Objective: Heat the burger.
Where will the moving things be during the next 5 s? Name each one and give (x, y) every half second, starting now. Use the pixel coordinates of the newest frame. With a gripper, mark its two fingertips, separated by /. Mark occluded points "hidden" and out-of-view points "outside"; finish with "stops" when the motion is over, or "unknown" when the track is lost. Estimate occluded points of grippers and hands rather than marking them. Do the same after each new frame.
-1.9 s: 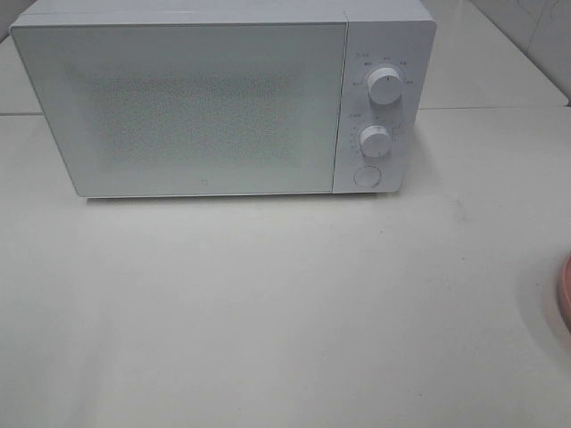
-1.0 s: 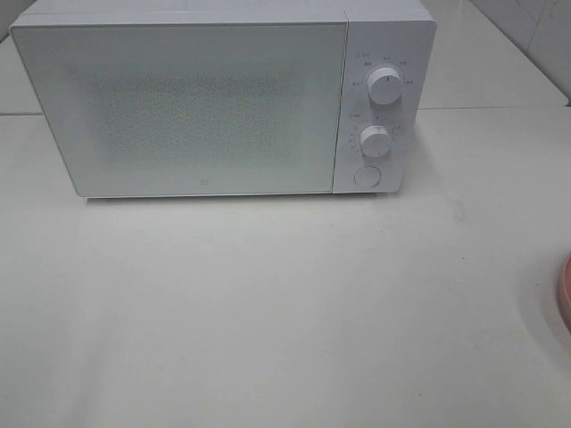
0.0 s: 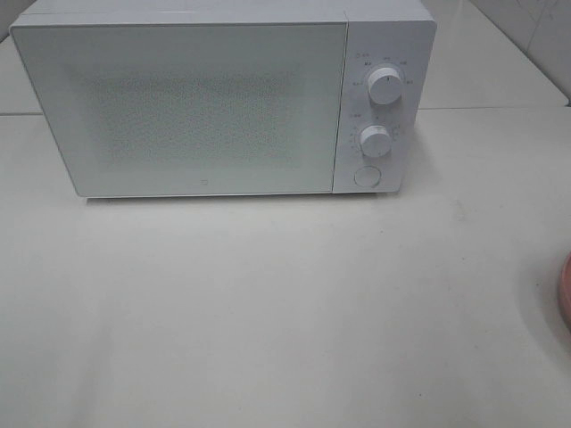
black robot gripper: outside outside (532, 126)/(537, 122) (467, 161)/(472, 156) (415, 192)/(421, 188) (399, 204)/(405, 201) (421, 191)/(427, 192) (419, 200)/(418, 206) (414, 195)/(412, 202) (387, 200)/(386, 206) (383, 196)/(382, 202)

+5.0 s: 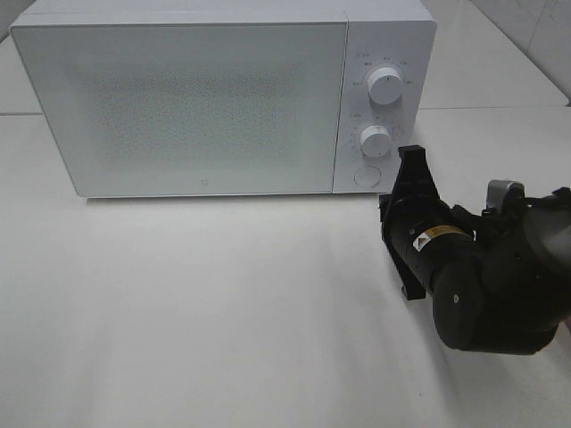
white microwave door: (190, 111) (190, 111) (190, 111) (190, 111) (190, 111) (190, 111) (188, 117) (168, 152) (106, 197) (59, 221) (57, 221)
black robot gripper: (383, 196)/(382, 202) (377, 181)/(376, 187) (370, 176)/(370, 182) (366, 180)/(365, 185) (366, 175)/(365, 181) (365, 171)/(364, 177) (363, 170)/(362, 176) stops

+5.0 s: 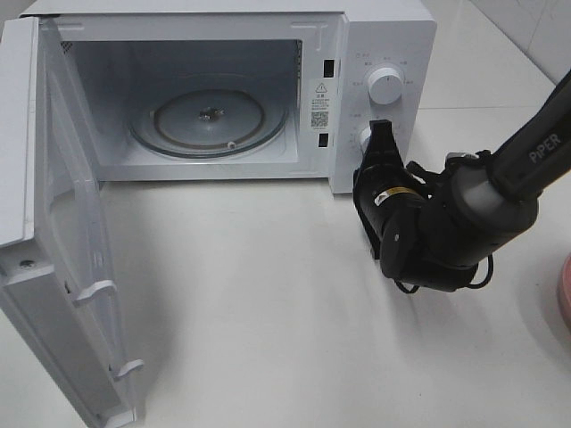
black robot gripper: (360, 171)/(359, 177) (379, 192)/(378, 198) (401, 211)/(403, 217) (421, 235)/(425, 240) (459, 272)/(464, 277) (494, 294)/(505, 294) (518, 303)/(548, 289) (522, 311)/(559, 291) (527, 319)/(569, 292) (528, 325)/(569, 298) (528, 330)/(569, 304)

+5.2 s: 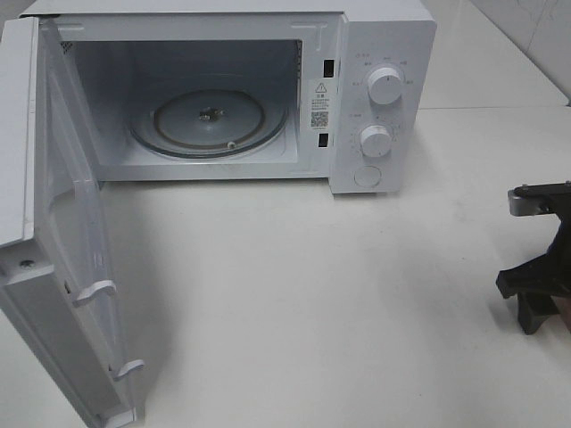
pink plate: (566, 292) (568, 298) hidden hidden hidden hidden (567, 260) (544, 263) (509, 269) (473, 274) (437, 280)
burger: hidden hidden hidden hidden hidden hidden hidden (562, 234) (518, 234) (474, 234) (430, 234)
black robot gripper: (528, 333)/(569, 307) (558, 329)/(569, 318) (565, 327)/(569, 321) (567, 326)/(569, 319) (566, 327)/(569, 319) (566, 328)/(569, 319) (555, 308)/(562, 296) (534, 284)/(539, 269) (512, 282)/(517, 267) (491, 281)/(495, 265) (470, 279)/(473, 262)

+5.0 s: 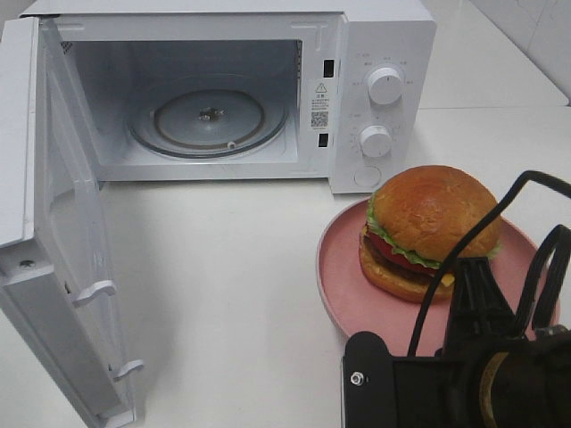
pink plate: (437, 280) (371, 289) (344, 288) (344, 281) (342, 270) (335, 246) (327, 223) (306, 224) (266, 208) (244, 185) (233, 169)
burger: (430, 234) (361, 236) (331, 235) (327, 231) (323, 224) (317, 202) (310, 180) (289, 186) (252, 172) (235, 149) (224, 133)
black robot gripper: (470, 279)/(473, 262) (410, 284)/(410, 267) (386, 275)/(385, 258) (388, 257)/(387, 240) (388, 238)/(387, 221) (384, 216)/(383, 199) (379, 194)/(378, 177) (352, 197)/(351, 180) (301, 180)/(299, 165) (273, 156)/(271, 141) (256, 142)/(254, 128)

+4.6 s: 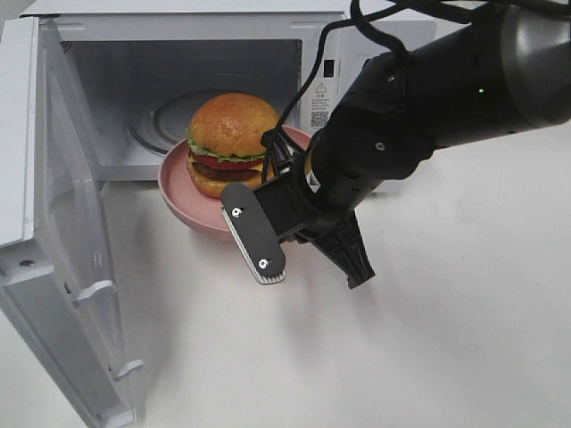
pink plate: (243, 181) (231, 167) (220, 154) (209, 137) (198, 119) (199, 109) (204, 107) (207, 110) stops
burger: (233, 145) (223, 131) (213, 116) (201, 99) (189, 82) (191, 76) (199, 76) (204, 79) stops
black robot gripper: (270, 152)/(269, 137) (253, 140)/(252, 126) (236, 128)/(235, 116) (220, 116)/(219, 104) (207, 103)/(206, 92) (204, 96)/(204, 85) (208, 97)/(208, 85) (211, 105)/(209, 86) (212, 116)/(211, 76) (216, 128)/(216, 59) (243, 150)/(249, 59)

